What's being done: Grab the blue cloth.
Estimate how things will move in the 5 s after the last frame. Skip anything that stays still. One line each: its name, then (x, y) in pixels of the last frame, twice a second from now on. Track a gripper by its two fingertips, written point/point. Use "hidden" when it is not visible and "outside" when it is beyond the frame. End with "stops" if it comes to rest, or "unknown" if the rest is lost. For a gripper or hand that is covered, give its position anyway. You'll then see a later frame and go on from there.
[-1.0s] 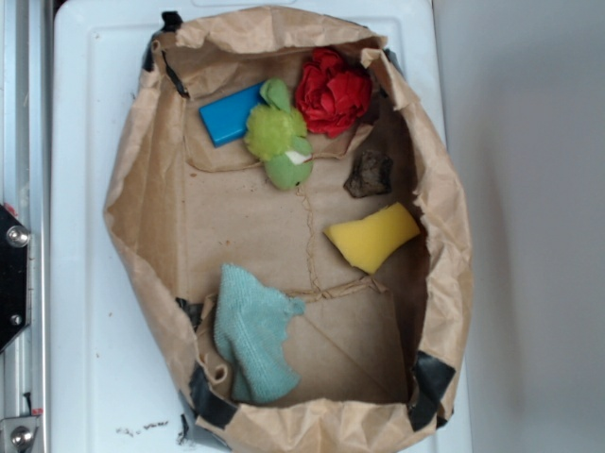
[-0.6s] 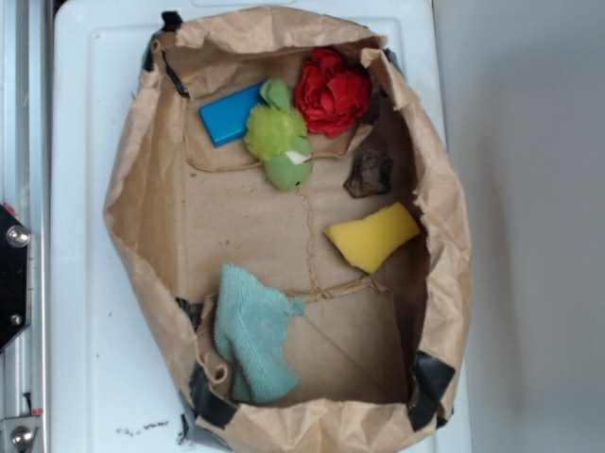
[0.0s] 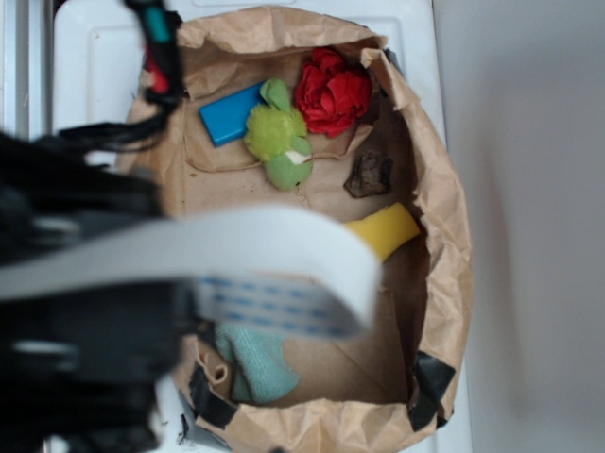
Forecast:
black robot gripper: (104, 363)/(104, 222) (256, 335)/(266, 199) (289, 311)/(302, 198) (270, 332)/(288, 224) (265, 344)/(287, 239) (270, 337)/(290, 237) (275, 334)/(290, 241) (280, 333)/(289, 247) (278, 328)/(285, 245) (276, 327)/(284, 244) (210, 332)/(230, 260)

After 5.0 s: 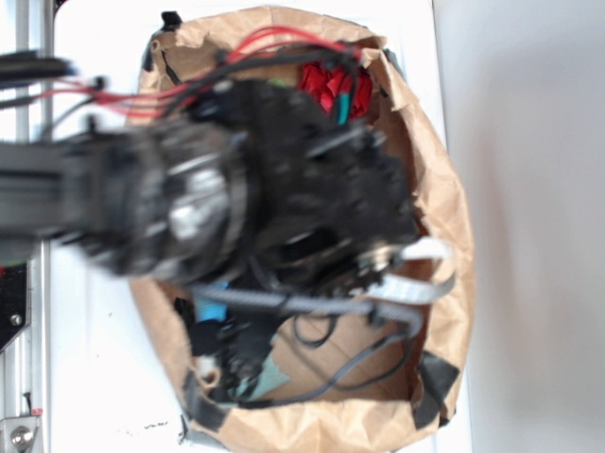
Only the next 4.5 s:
light blue cloth: (245, 336) (247, 337) (258, 341) (258, 340) (257, 338) (253, 319) (265, 313) hidden hidden hidden
black robot gripper: (210, 332)/(230, 260) (210, 332)/(223, 267) (216, 340)/(230, 281) (217, 341)/(229, 292) (219, 341)/(227, 302) (205, 321)/(211, 296) (254, 310)/(259, 285) (294, 305)/(299, 279) (288, 307)/(293, 281) (227, 300)/(232, 274)

